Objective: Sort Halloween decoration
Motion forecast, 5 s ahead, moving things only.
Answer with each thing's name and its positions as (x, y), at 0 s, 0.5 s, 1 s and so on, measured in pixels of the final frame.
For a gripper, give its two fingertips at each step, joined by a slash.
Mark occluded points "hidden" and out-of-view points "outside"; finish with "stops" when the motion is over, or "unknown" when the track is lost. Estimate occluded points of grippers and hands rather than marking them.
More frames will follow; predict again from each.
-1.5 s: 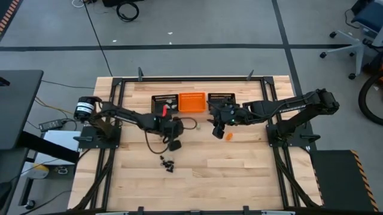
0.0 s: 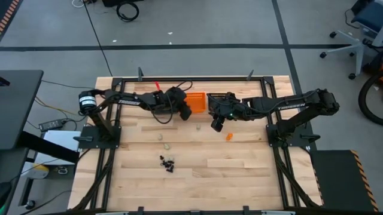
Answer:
black toy spider: (172, 167) (172, 167) (172, 167) hidden hidden hidden hidden (184, 154) stops
robot's left gripper: (186, 103)/(190, 107) (184, 128)/(185, 134) (171, 159)/(171, 165) (170, 167)/(169, 173) (176, 165)/(173, 174) (175, 166)/(172, 174) (172, 167)/(170, 173) (172, 169)/(172, 170) (180, 156)/(180, 158) (184, 126)/(184, 127) (188, 104)/(189, 105)
robot's right gripper: (209, 113)/(212, 107) (209, 114)/(212, 108) (208, 119)/(211, 113) (208, 119)/(210, 113) (207, 121)/(210, 115) (207, 121)/(210, 115) (207, 121)/(210, 115) (207, 121)/(210, 115) (207, 119)/(210, 113) (210, 120)/(213, 114) (212, 119)/(215, 113)

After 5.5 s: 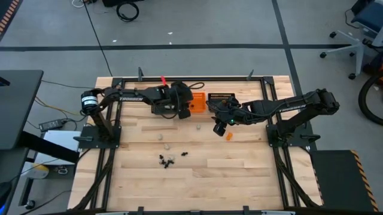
black toy spider: (192, 105) (197, 106) (200, 107) stops
robot's left gripper: (189, 98)/(190, 103) (189, 124)/(189, 130) (187, 143)/(187, 149) (187, 149)/(187, 156) (184, 150)/(184, 156) (184, 154)/(184, 155) (182, 147)/(182, 148) (184, 122)/(184, 122) (189, 107)/(189, 107) stops

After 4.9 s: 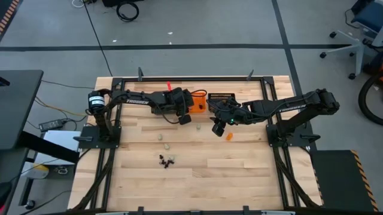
robot's left gripper: (187, 105)/(188, 108) (187, 106)/(188, 110) (183, 128)/(183, 132) (172, 146)/(171, 150) (170, 145)/(170, 150) (168, 145)/(166, 153) (166, 146)/(164, 154) (167, 148)/(165, 155) (166, 150)/(166, 151) (165, 147)/(165, 148) (165, 140)/(165, 141)

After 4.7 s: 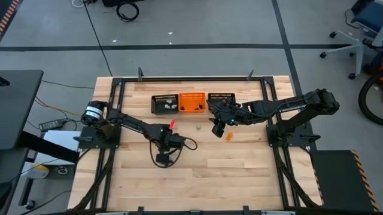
robot's left gripper: (167, 145)/(167, 147) (166, 131)/(166, 132) (172, 107)/(172, 108) (171, 103)/(171, 104) (167, 105)/(168, 106) (165, 103)/(168, 108) (172, 109)/(174, 114) (166, 130)/(166, 135) (160, 131)/(161, 136) (157, 135)/(161, 140) (158, 133)/(162, 139)

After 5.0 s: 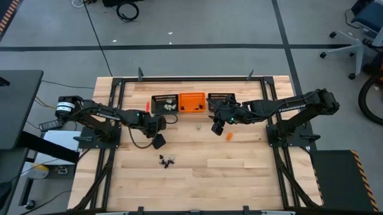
robot's left gripper: (158, 133)/(162, 139) (159, 133)/(162, 140) (159, 136)/(162, 143) (160, 137)/(162, 141) (161, 138)/(162, 140) (163, 135)/(164, 137) (167, 124)/(168, 125) (169, 109)/(171, 110) (165, 104)/(167, 104) (165, 106)/(167, 107) (165, 103)/(170, 105)

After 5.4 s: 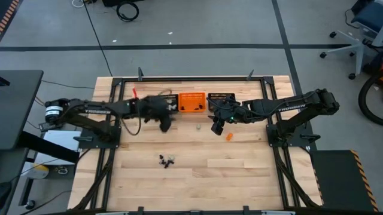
robot's left gripper: (173, 115)/(176, 119) (166, 152)/(165, 158) (161, 159)/(159, 169) (163, 156)/(161, 165) (165, 158)/(164, 166) (163, 160)/(162, 165) (162, 161)/(162, 163) (169, 155)/(169, 156) (179, 133)/(179, 134) (184, 114)/(184, 115) (187, 107)/(187, 108)

